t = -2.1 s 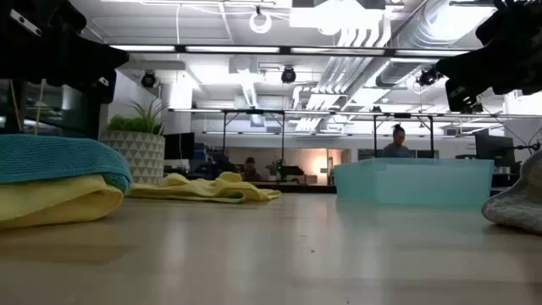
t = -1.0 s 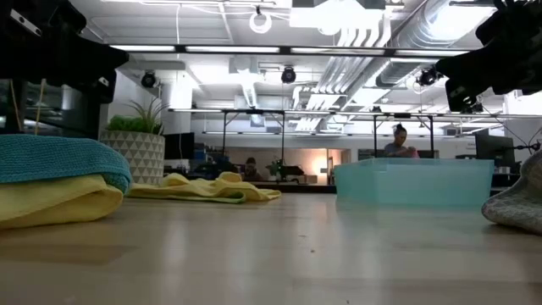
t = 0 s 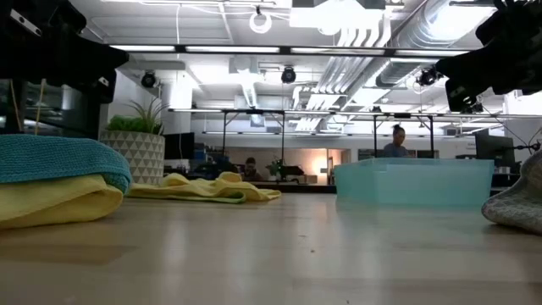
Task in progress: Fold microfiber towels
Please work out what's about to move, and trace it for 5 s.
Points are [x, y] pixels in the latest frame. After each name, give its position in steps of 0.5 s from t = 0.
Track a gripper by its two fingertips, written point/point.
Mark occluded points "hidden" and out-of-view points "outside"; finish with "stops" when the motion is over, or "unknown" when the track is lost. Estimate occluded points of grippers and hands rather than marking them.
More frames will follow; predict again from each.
grey waffle-weave towel: [525, 202] [525, 202] [525, 202] [525, 202] [525, 202] [525, 202] [525, 202] [525, 202] [526, 202] [519, 188] [475, 140]
robot's left gripper: [125, 38]/[125, 38] [125, 38]/[125, 38] [125, 38]/[125, 38] [125, 38]/[125, 38] [125, 38]/[125, 38] [130, 35]/[129, 35] [130, 37]/[130, 36] [144, 48]/[129, 31] [168, 31]/[144, 9] outside [258, 50]/[239, 42]
robot's right gripper: [435, 68]/[435, 68] [435, 68]/[435, 68] [435, 68]/[435, 68] [433, 69]/[433, 69] [417, 58]/[417, 58] [404, 69]/[403, 73] [519, 123]/[499, 138] outside outside outside [345, 67]/[345, 67]

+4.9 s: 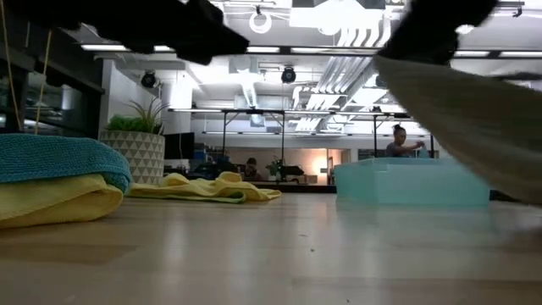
grey waffle-weave towel: [486, 125] [432, 198] [429, 199] [426, 199] [423, 198] [420, 189] [416, 180] [412, 183] [408, 194] [406, 198] [399, 194]
robot's left gripper: [251, 25]/[229, 11] [258, 92]/[242, 89] [257, 90]/[242, 87] [269, 89]/[254, 85] [266, 93]/[251, 89] [266, 94]/[250, 90] [266, 90]/[251, 86] [267, 61]/[249, 52] [263, 70]/[246, 62] [265, 64]/[246, 52] [268, 61]/[250, 49]
robot's right gripper: [368, 65]/[368, 65] [296, 133]/[296, 133] [383, 107]/[379, 119] [382, 172]/[372, 168] [382, 172]/[367, 166] [364, 182]/[359, 182] [360, 154]/[360, 154] [357, 103]/[356, 104] [347, 150]/[341, 155] [331, 134]/[326, 138] [320, 128]/[320, 128]

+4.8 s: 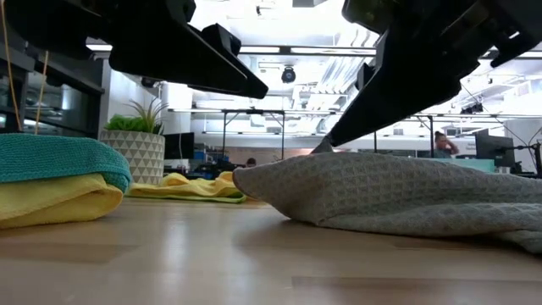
grey waffle-weave towel: [406, 198] [387, 188] [377, 182] [373, 179] [366, 190] [361, 195] [375, 186] [390, 164] [375, 127] [357, 103] [345, 99]
robot's left gripper: [265, 64]/[246, 52] [277, 57]/[269, 50] [278, 57]/[271, 47] [280, 65]/[279, 59] [234, 118]/[234, 118] [223, 122]/[223, 122] [224, 122]/[224, 122] [238, 35]/[238, 35] outside outside outside
robot's right gripper: [333, 139]/[329, 141] [290, 85]/[290, 86] [274, 66]/[274, 66] [265, 54]/[265, 54] [347, 119]/[347, 120] [448, 209]/[448, 202] [443, 208]/[443, 205] [425, 96]/[425, 96] outside outside outside

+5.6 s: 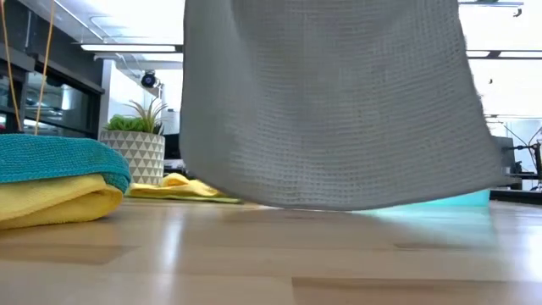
grey waffle-weave towel: [330, 95] [278, 95] [313, 103] [297, 137] [281, 171] [285, 210] [305, 237] [306, 237] [308, 237] [310, 237] [318, 232]
robot's left gripper: outside outside outside outside [77, 44]/[77, 44] outside outside [203, 106]/[185, 93] [215, 142]/[215, 142] [212, 190]/[212, 190] [226, 187]/[226, 187]
robot's right gripper: outside outside outside outside outside outside outside [507, 151]/[508, 144] [476, 196]/[476, 196] [492, 210]/[492, 210] [517, 196]/[517, 196]

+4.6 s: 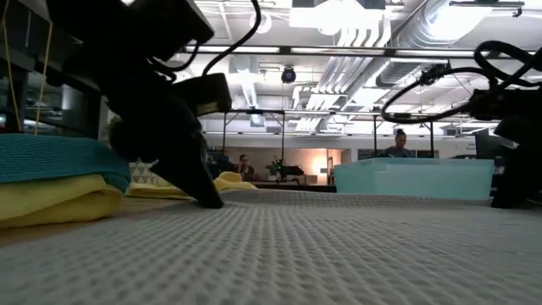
grey waffle-weave towel: [312, 237] [318, 232] [314, 234] [313, 234] [313, 234] [313, 234] [313, 234] [313, 234] [313, 234] [312, 234] [308, 226]
robot's left gripper: [217, 189]/[217, 189] [225, 186]/[225, 186] [94, 77]/[90, 75] outside outside outside outside outside outside outside outside
robot's right gripper: [500, 209]/[500, 209] [517, 184]/[517, 184] [497, 95]/[497, 95] [483, 98]/[483, 98] [484, 99]/[484, 99] [533, 119]/[533, 119] outside outside outside outside outside

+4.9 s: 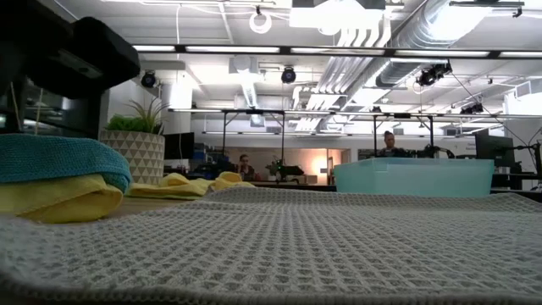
grey waffle-weave towel: [307, 234] [315, 196] [327, 164] [348, 167] [356, 186] [356, 193] [358, 196] [360, 199] stops
robot's left gripper: outside [67, 21]/[67, 21] [175, 9]/[175, 9] [201, 62]/[201, 62] [198, 112]/[198, 112] [199, 120]/[199, 120] [209, 107]/[207, 113] [186, 143]/[168, 144] [180, 185]/[164, 189] [174, 188]/[165, 191] [171, 188]/[171, 188]
robot's right gripper: outside outside outside [509, 126]/[509, 126] [502, 166]/[502, 166] [498, 168]/[498, 168] [480, 139]/[485, 129] outside outside outside outside

